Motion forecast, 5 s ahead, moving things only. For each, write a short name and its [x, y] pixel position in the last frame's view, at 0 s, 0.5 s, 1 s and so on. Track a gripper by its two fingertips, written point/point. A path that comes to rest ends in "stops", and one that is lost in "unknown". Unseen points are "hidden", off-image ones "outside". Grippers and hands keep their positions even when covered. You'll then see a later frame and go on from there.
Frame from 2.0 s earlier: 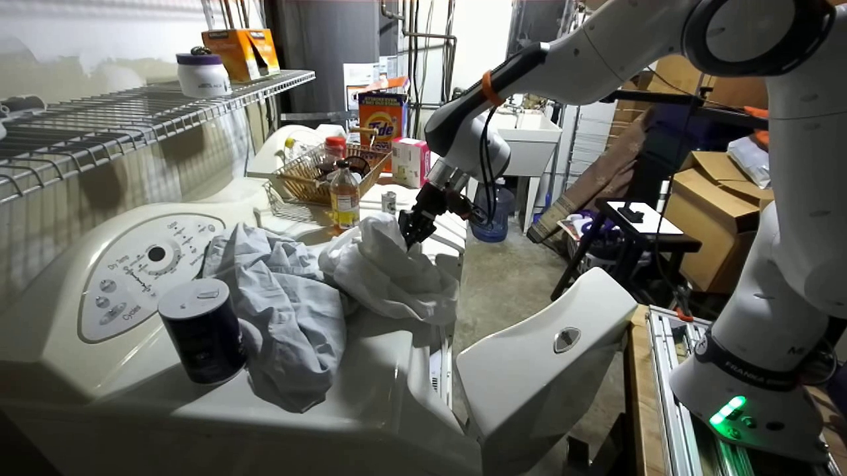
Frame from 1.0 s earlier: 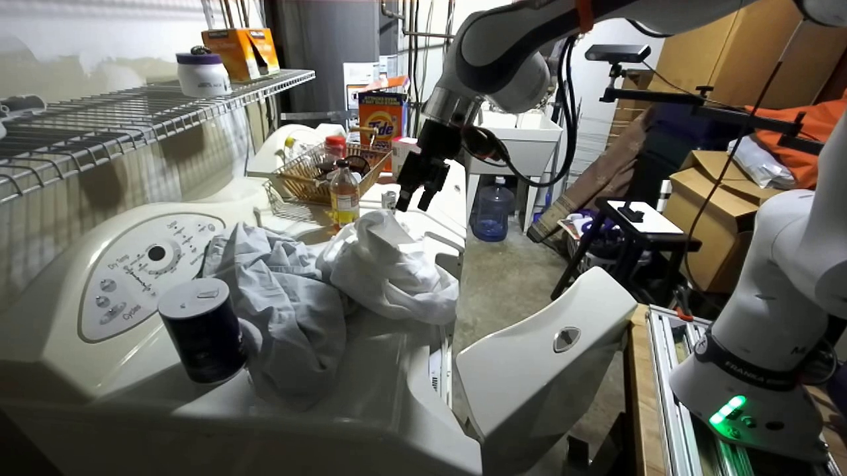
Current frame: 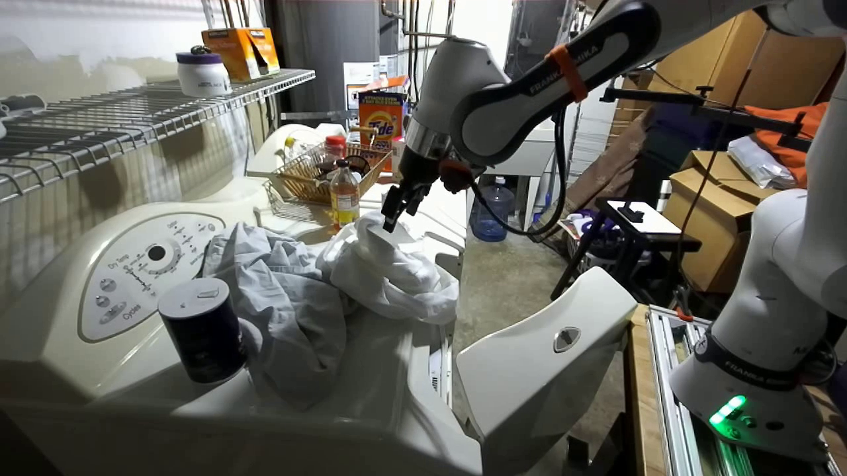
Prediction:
gripper: [409, 214]/[388, 228] [397, 230]/[373, 245] [373, 224]/[348, 239] [353, 209]/[326, 222] [357, 190]/[327, 204] [383, 204]/[354, 220] [379, 206]/[350, 222] [368, 220]/[340, 236] [362, 247]/[336, 262] [361, 252]/[338, 266] [353, 254]/[343, 260]

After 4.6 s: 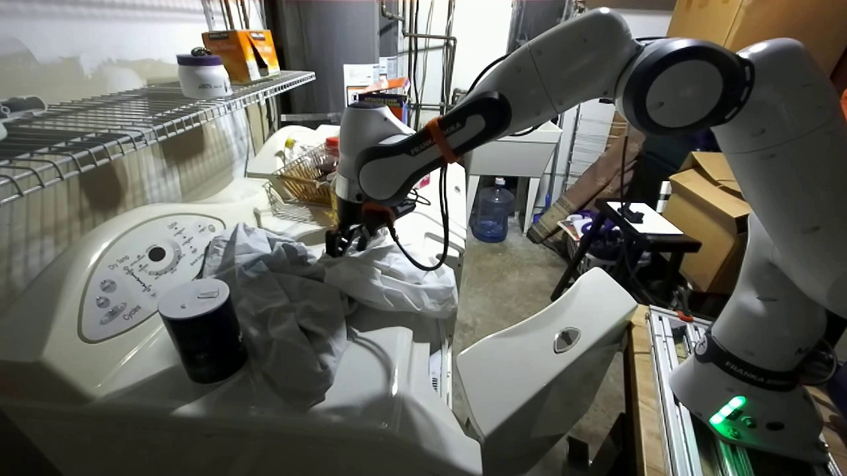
white cloth: [388, 275] [386, 273] [378, 262] [374, 256] [373, 252] [372, 249] [384, 271] stops
gripper: [360, 253]/[339, 265] [352, 254]/[344, 258] [339, 244]/[338, 245] [317, 186]/[315, 187] [319, 166]/[316, 166] [339, 186]/[337, 187] [359, 221]/[357, 222] [359, 239]/[356, 241] [364, 216]/[344, 224] [404, 209]/[375, 225] [437, 238]/[414, 256]

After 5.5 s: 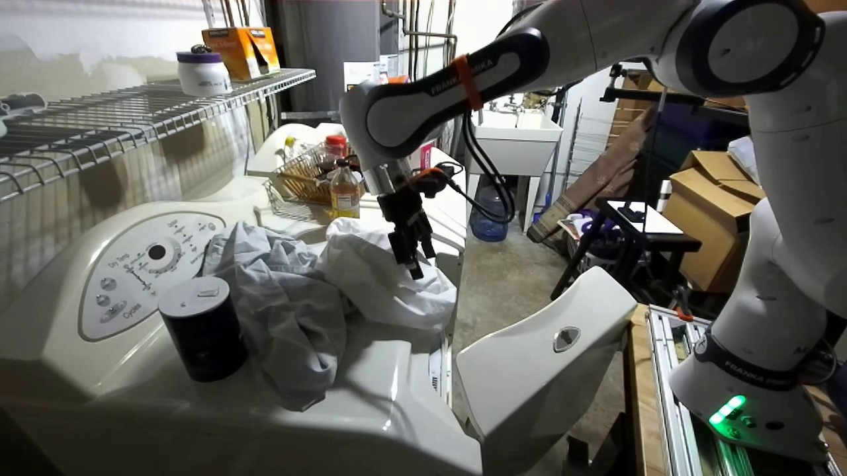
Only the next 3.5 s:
white cloth: [386, 276] [385, 277] [384, 278] [380, 278] [369, 276] [358, 275] [346, 271] [333, 265]
gripper: [432, 257]/[420, 277] [436, 257]/[438, 280] [411, 260]/[422, 286] [407, 261]/[415, 286] [394, 267]/[389, 289] [388, 269]/[370, 285] [380, 264]/[352, 273] [355, 248]/[321, 251]

